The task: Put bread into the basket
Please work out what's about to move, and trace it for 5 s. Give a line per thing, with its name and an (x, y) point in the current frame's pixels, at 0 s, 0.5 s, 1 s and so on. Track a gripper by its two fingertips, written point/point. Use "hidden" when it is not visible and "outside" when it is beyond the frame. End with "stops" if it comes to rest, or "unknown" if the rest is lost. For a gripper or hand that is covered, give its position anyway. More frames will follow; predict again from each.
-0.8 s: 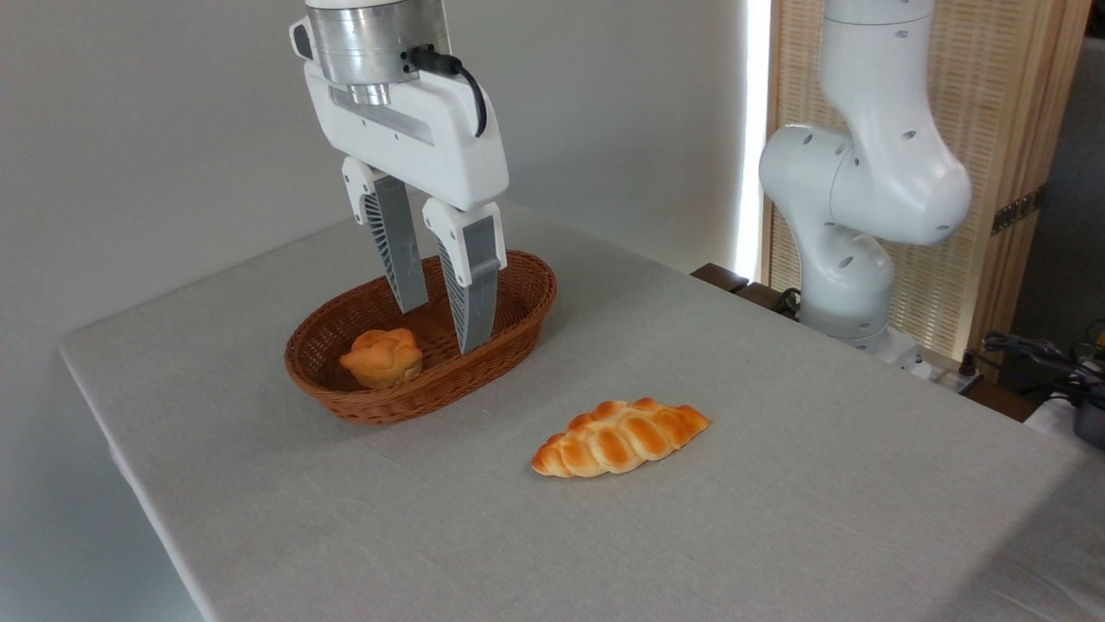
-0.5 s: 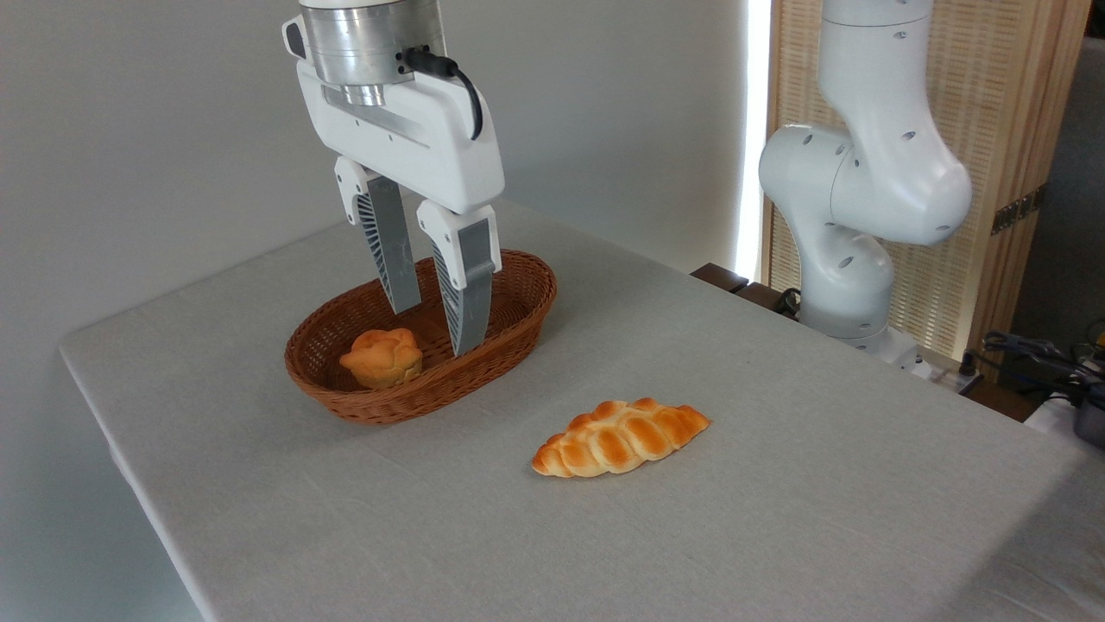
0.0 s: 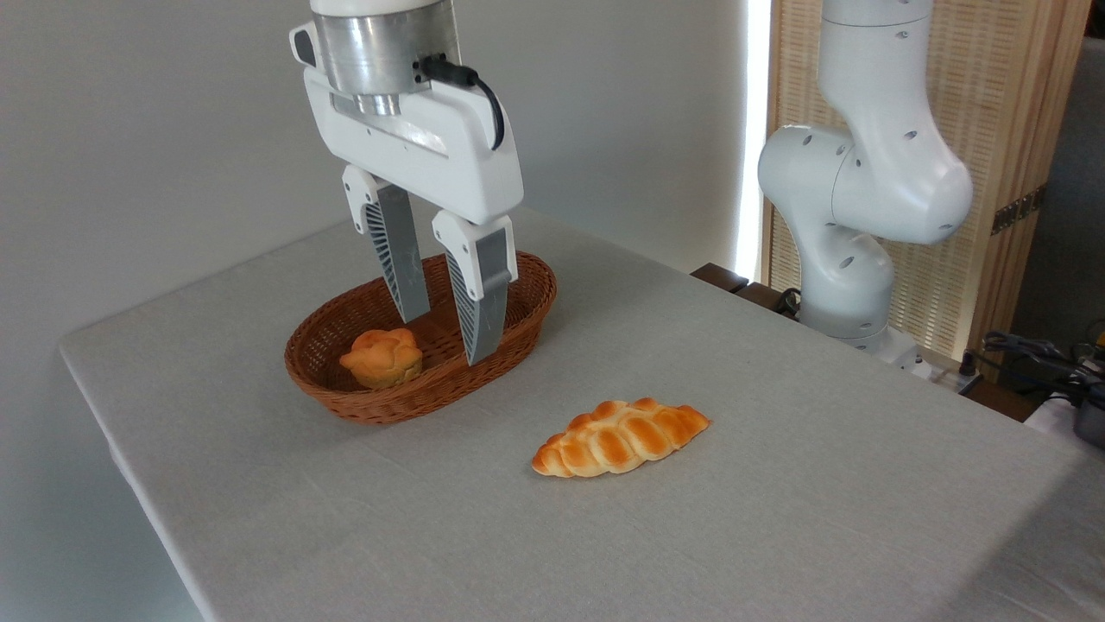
long ridged golden bread: (620, 439) (620, 439) (620, 439) (620, 439) (620, 439) (620, 439) (620, 439) (616, 437) (597, 425) (578, 413) (486, 310)
white gripper with gray fingers: (416, 318)/(482, 359) (478, 327)/(540, 366) (519, 350)/(570, 395) (560, 373)/(600, 423) (593, 394)/(624, 448) (598, 403)/(628, 456) (599, 410)/(628, 461) (597, 409)/(625, 457) (580, 397)/(607, 438) (563, 385)/(589, 418) (471, 286)/(490, 309)

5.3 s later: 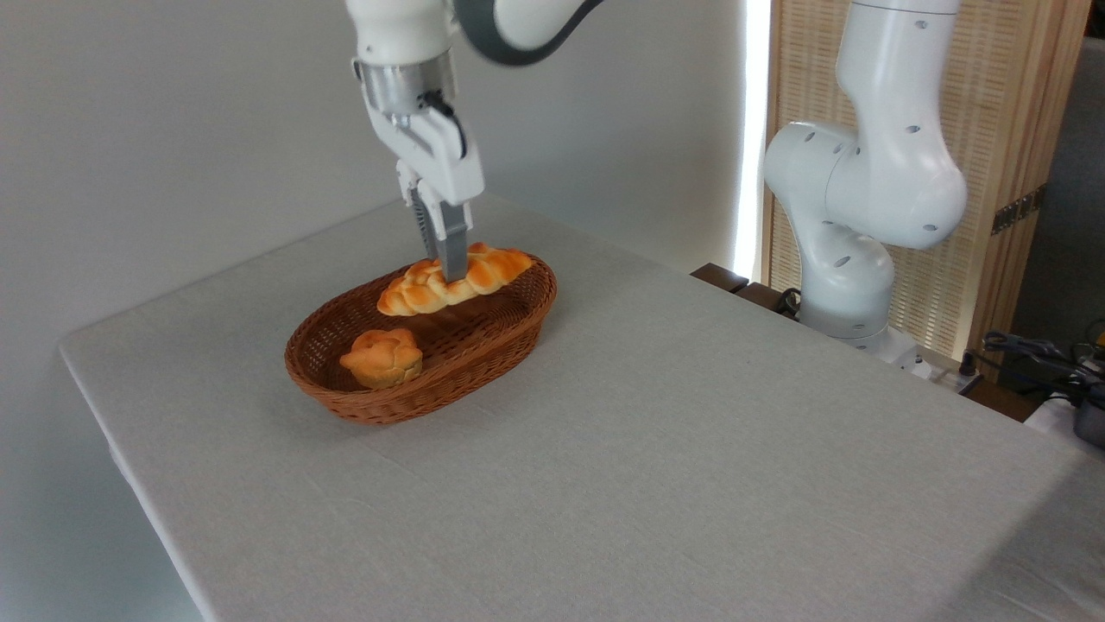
long ridged golden bread: (454, 280) (446, 289) (438, 299) (433, 305) (429, 309) stops
white gripper with gray fingers: (439, 261)/(456, 280) (431, 270)/(449, 291) (423, 280)/(443, 302) (418, 274)/(443, 302) (415, 259)/(447, 296) (413, 244)/(451, 290) (402, 273)/(449, 316) (413, 278)/(466, 323) (423, 280)/(477, 324) stops

